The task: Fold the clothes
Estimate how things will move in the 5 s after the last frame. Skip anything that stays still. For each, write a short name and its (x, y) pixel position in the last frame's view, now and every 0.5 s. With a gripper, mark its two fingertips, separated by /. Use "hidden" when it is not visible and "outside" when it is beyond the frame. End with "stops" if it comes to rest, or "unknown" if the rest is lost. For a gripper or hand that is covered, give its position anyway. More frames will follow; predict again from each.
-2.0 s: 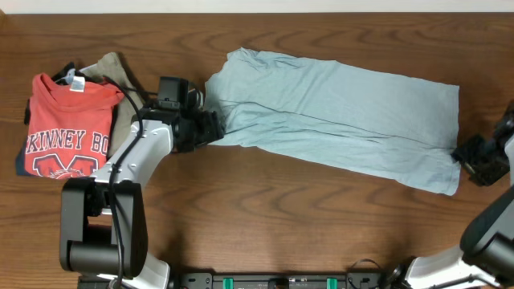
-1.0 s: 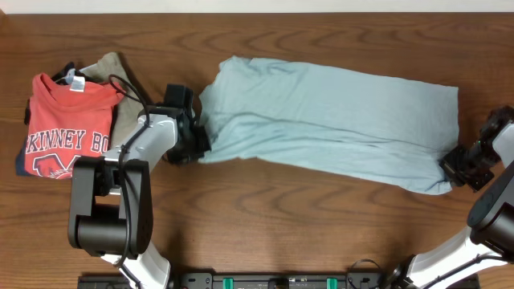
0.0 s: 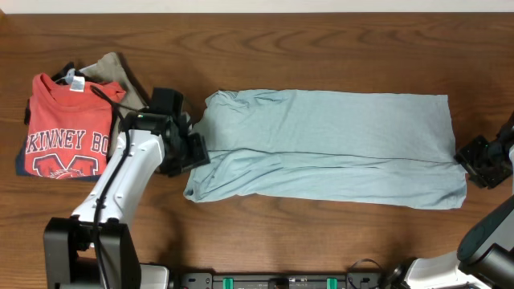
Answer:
robot's left gripper: (190, 168)/(209, 161) (213, 172)/(230, 170) (202, 158)/(203, 158) (200, 151)/(201, 150) (202, 150)/(203, 149) (202, 150)/(203, 150) (190, 149)/(190, 149) (187, 146)/(188, 145) (183, 147)/(184, 146) (181, 150)/(183, 148) (174, 113)/(195, 104)
robot's right gripper: (458, 164)/(469, 177) (453, 162)/(464, 175) (453, 162)/(464, 175) (454, 162)/(464, 174) (456, 135)/(456, 135) (434, 145)/(434, 145) (439, 150)/(439, 150) (443, 151)/(443, 151) (444, 152)/(444, 152) (444, 152)/(447, 153) (448, 122)/(461, 131)

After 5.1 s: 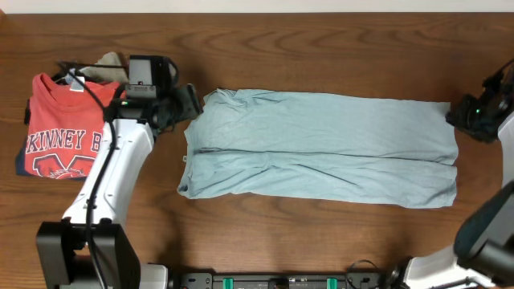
light blue t-shirt: (320, 148) (320, 148) (320, 148) (320, 148) (320, 148) (320, 148) (320, 150) (320, 151) (320, 152) (320, 152) (320, 162)
robot's left gripper: (177, 105)/(201, 98) (202, 77)/(228, 75) (227, 87)/(249, 93) (232, 88)/(250, 94) (240, 94)/(244, 96) (241, 93)/(241, 93) (240, 107)/(240, 107) (239, 112)/(240, 113) (238, 114)/(239, 114) (235, 105)/(236, 105) (220, 130)/(221, 130)
robot's right gripper: (447, 113)/(461, 122) (408, 121)/(425, 128) (403, 123)/(419, 129) (404, 123)/(419, 129) (404, 123)/(419, 129) (419, 113)/(435, 119) (435, 103)/(454, 111) (444, 103)/(464, 113) (439, 106)/(450, 113) (446, 116)/(446, 116) (459, 132)/(459, 132)

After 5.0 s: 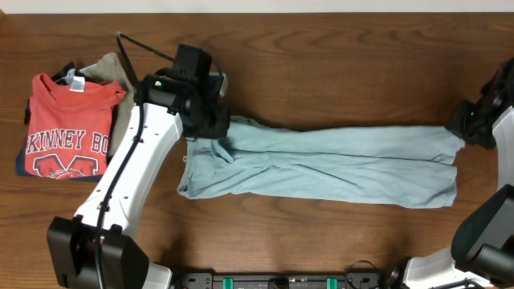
light blue t-shirt: (320, 162) (316, 167) (310, 173) stops
robot's left gripper: (220, 130)/(221, 130) (203, 134)/(204, 134) (199, 152)/(207, 153) (203, 149)/(212, 150) (207, 157)/(223, 157) (201, 162)/(218, 163) (212, 162)/(213, 162) (195, 137)/(195, 137) (193, 154)/(198, 153) stops
robot's right gripper: (459, 132)/(459, 132) (456, 152)/(456, 152) (462, 155)/(469, 159) (459, 157)/(470, 163) (449, 162)/(462, 170) (449, 162)/(462, 170) (449, 161)/(462, 169) (449, 160)/(463, 168) (449, 158)/(465, 167) (445, 156)/(461, 165) (447, 163)/(447, 164)

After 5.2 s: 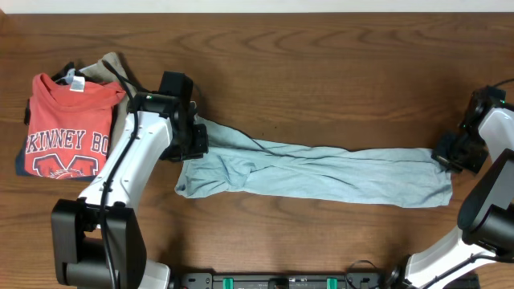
light blue t-shirt: (308, 171) (308, 171) (309, 171) (310, 170) (315, 168) (318, 166) (311, 165) (301, 165) (296, 165) stops
robot's left gripper: (191, 155)/(200, 154) (191, 155)/(200, 154) (190, 155)/(201, 153) (188, 155)/(203, 153) (183, 155)/(208, 152) (180, 156)/(211, 152) stops
robot's right gripper: (445, 169)/(445, 169) (448, 180)/(451, 181) (438, 175)/(461, 187) (427, 167)/(449, 179) (436, 161)/(440, 163) (452, 160)/(453, 160) (426, 143)/(426, 143) (363, 146)/(363, 146) (331, 153)/(340, 153) (322, 159)/(340, 157) (354, 144)/(376, 145)

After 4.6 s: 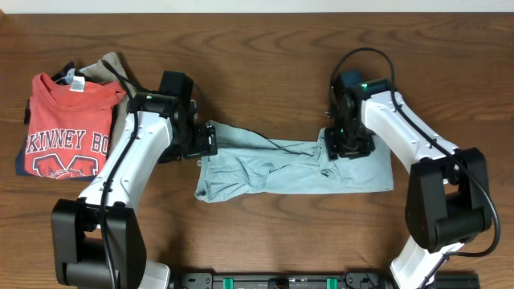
light blue t-shirt: (295, 165) (295, 165) (295, 165) (295, 165) (294, 169) (294, 169) (294, 169) (295, 169) (258, 163) (267, 164) (286, 167)
robot's left gripper: (178, 155)/(213, 151) (179, 160)/(214, 156) (180, 163)/(215, 158) (180, 163)/(215, 158) (180, 163)/(215, 158) (180, 161)/(216, 156) (194, 174)/(228, 167) (216, 171)/(223, 169) (182, 149)/(182, 149) (238, 138)/(239, 138) (309, 167)/(309, 167)
robot's right gripper: (331, 159)/(349, 158) (348, 141)/(371, 142) (317, 158)/(334, 156) (328, 164)/(328, 164) (321, 177)/(332, 174) (322, 170)/(336, 168) (339, 153)/(356, 151) (342, 154)/(358, 153) (384, 154)/(402, 157) (392, 154)/(411, 158) (391, 155)/(410, 158)

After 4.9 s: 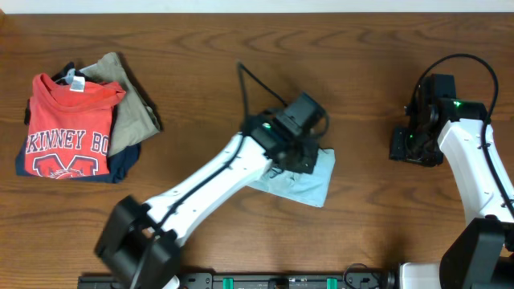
robot's left gripper: (306, 162)/(307, 162) (310, 164)/(320, 166) (271, 137)/(291, 141) (164, 123)/(191, 113) (163, 123)/(190, 113) (163, 124)/(190, 114) (164, 128)/(192, 118) (165, 130)/(192, 121) stops
robot's right gripper: (392, 155)/(410, 158) (388, 154)/(408, 158) (360, 147)/(379, 148) (289, 153)/(310, 138) (291, 154)/(291, 154) (351, 157)/(363, 155) (318, 142)/(334, 139) (314, 152)/(314, 152) (369, 157)/(373, 157) (325, 153)/(335, 153) (294, 163)/(304, 161)

